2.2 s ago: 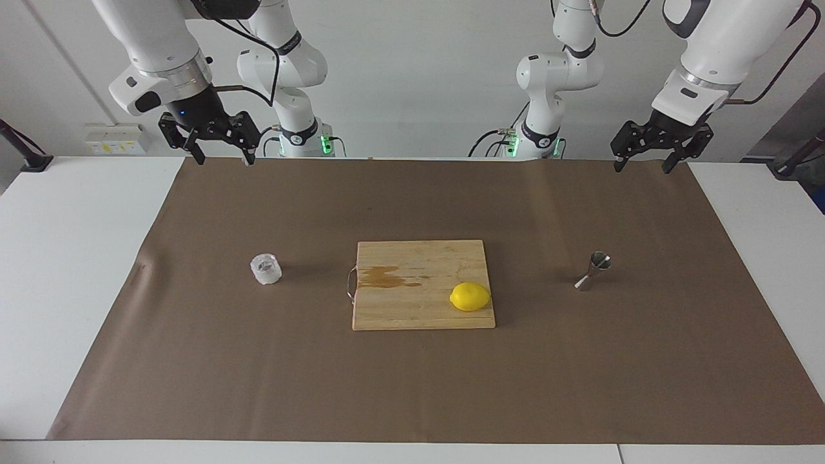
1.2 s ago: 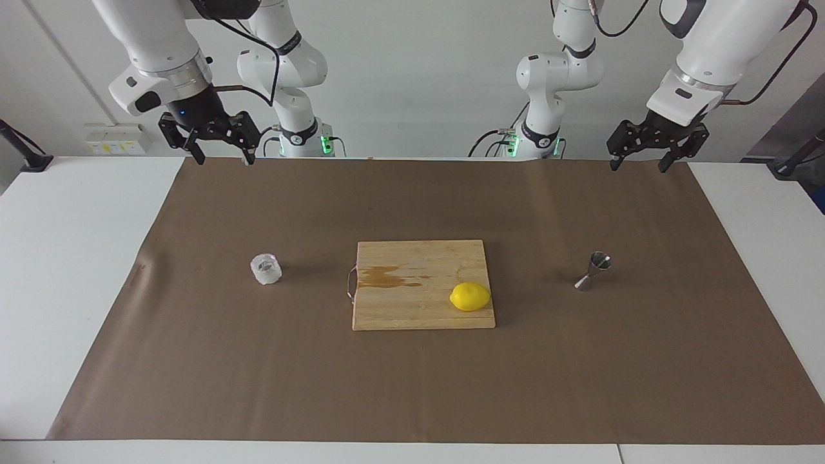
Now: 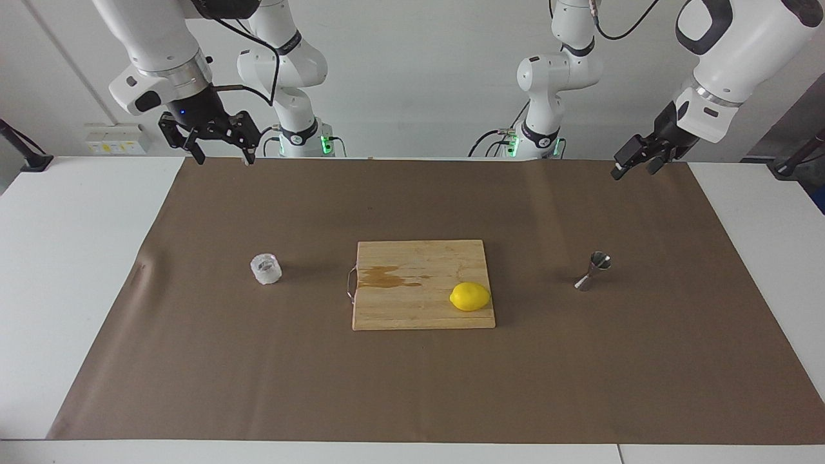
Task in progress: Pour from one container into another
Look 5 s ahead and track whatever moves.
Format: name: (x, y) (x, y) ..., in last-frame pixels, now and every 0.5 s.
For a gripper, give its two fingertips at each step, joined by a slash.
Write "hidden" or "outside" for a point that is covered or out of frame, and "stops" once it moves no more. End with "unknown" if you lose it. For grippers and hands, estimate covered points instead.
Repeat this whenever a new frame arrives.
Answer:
robot's left gripper: (618, 176)/(651, 170) (629, 191)/(641, 173) (635, 220)/(630, 192) (634, 249)/(611, 218) (636, 254)/(605, 229) (629, 261)/(596, 238) (622, 269)/(588, 247) (622, 272)/(587, 251) (619, 275)/(585, 254) (626, 277)/(589, 257) (622, 279)/(588, 260)

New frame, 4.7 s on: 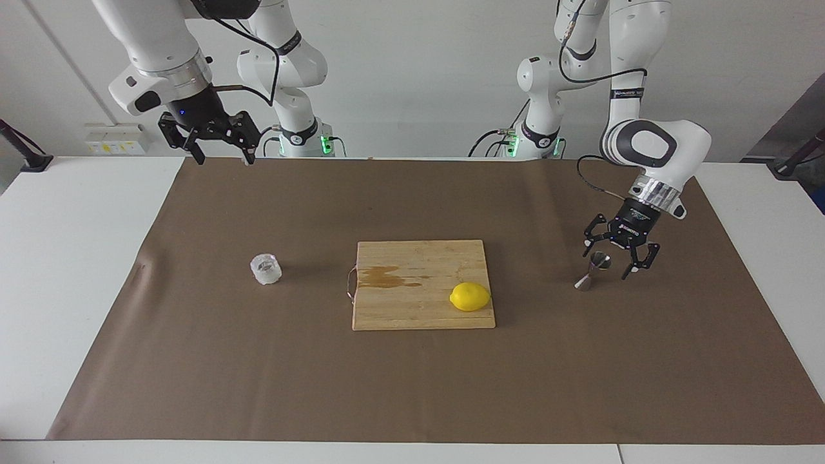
robot's left gripper: (625, 278)/(589, 258) (619, 279)/(589, 263) (620, 279)/(590, 263) (617, 279)/(590, 264) (615, 279)/(589, 264) (614, 278)/(588, 264) (616, 278)/(590, 263) (613, 277)/(592, 264) stops

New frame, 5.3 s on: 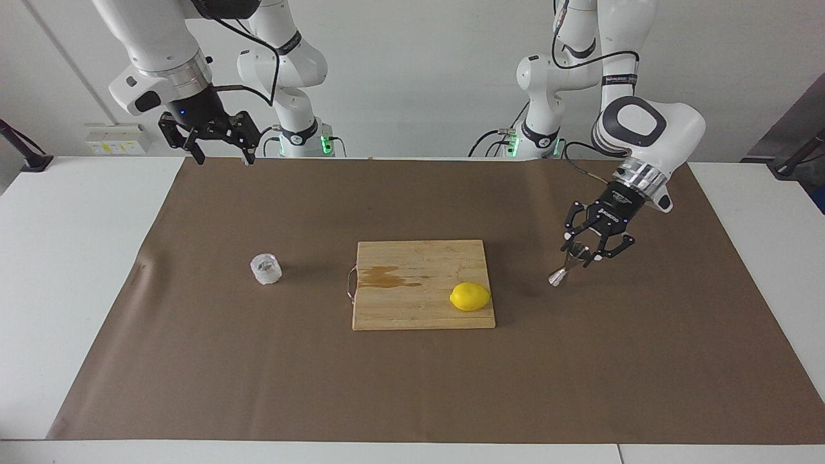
metal jigger: (567, 266) (507, 251) (456, 247) (422, 263) (400, 270) (394, 271) stops
robot's left gripper: (586, 266)/(566, 252) (519, 251)/(502, 235) (466, 246)/(449, 230) (431, 262)/(414, 248) (401, 276)/(386, 263) (399, 275)/(385, 262) (404, 274)/(378, 250) (416, 268)/(391, 242) (441, 272)/(425, 243) (442, 260)/(442, 234) (486, 246)/(497, 225)

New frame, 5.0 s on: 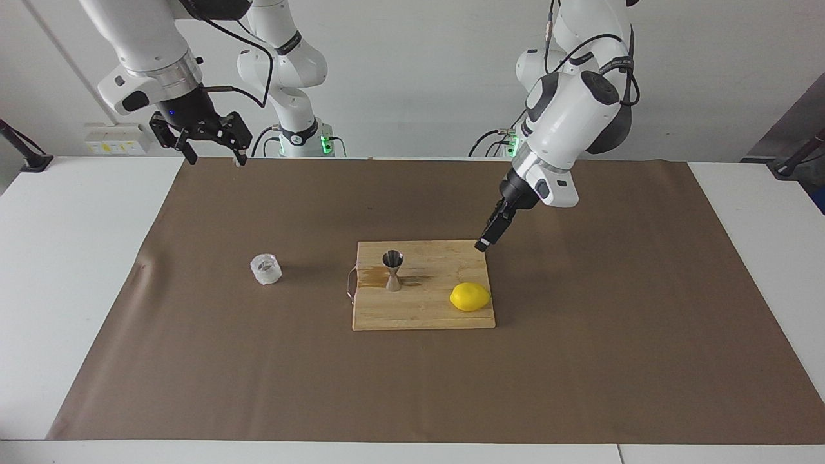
robot's left gripper: (482, 248)/(492, 226) (541, 225)/(564, 212) (565, 220)/(602, 215) (586, 207)/(628, 211) (628, 194)/(672, 196) (638, 175)/(683, 178) (617, 176)/(662, 181) (621, 171)/(667, 175) stops
robot's right gripper: (196, 161)/(242, 161) (197, 173)/(245, 169) (202, 213)/(245, 193) (220, 258)/(245, 227) (249, 270)/(261, 239) (250, 277)/(260, 248) (260, 284)/(269, 254) (265, 288)/(274, 259) (268, 286)/(275, 262) stops

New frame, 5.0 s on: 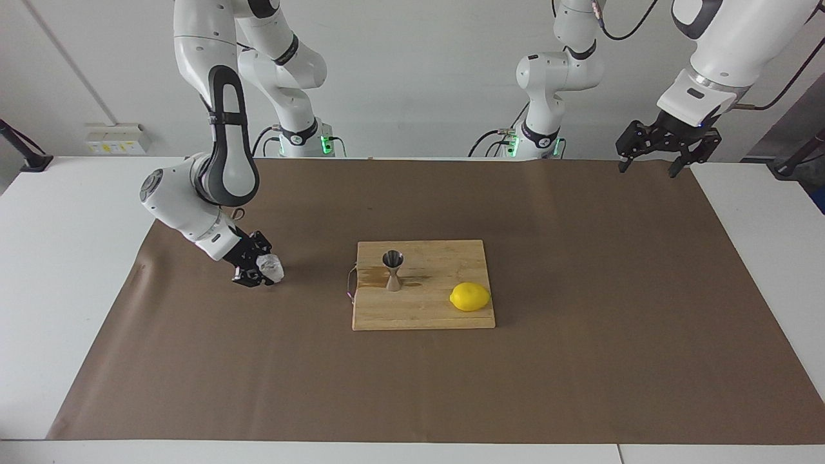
small clear glass: (269, 268) (269, 270) (274, 270) (286, 268) (305, 261) (327, 252) (350, 247) (370, 252) (371, 257) (368, 260) (376, 258)
robot's right gripper: (272, 284)/(277, 268) (270, 285)/(275, 270) (275, 286)/(281, 270) (289, 285)/(296, 269) (300, 280)/(307, 263) (324, 268)/(332, 251) (344, 264)/(351, 247) (361, 270)/(367, 253) (363, 275)/(366, 260) (363, 276)/(363, 261) (372, 272)/(369, 258)

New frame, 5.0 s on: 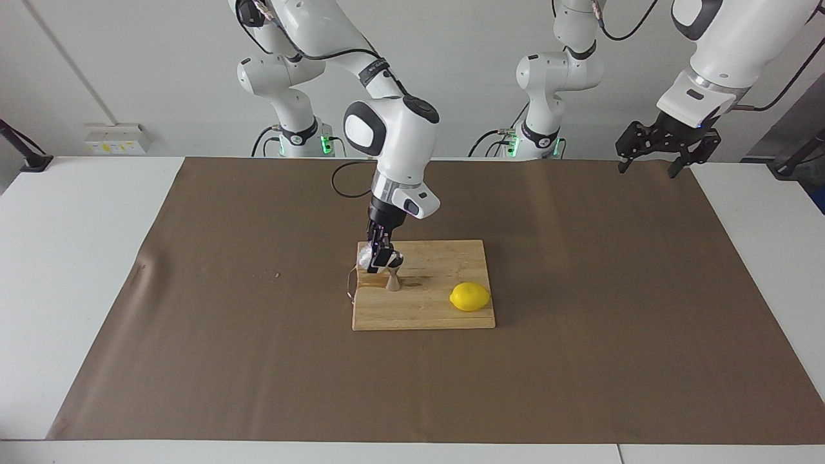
small clear glass: (376, 258) (370, 258) (368, 256) (367, 254) (370, 252) (374, 251) (372, 251) (358, 254) (329, 261) (301, 265) (287, 263)
robot's right gripper: (372, 272)/(370, 258) (366, 273)/(363, 259) (365, 270)/(361, 257) (363, 270)/(358, 257) (365, 269)/(361, 256) (370, 266)/(368, 253) (370, 265)/(370, 251) (354, 269)/(358, 254) (325, 278)/(330, 260) (298, 279)/(303, 262) (286, 278)/(291, 261)

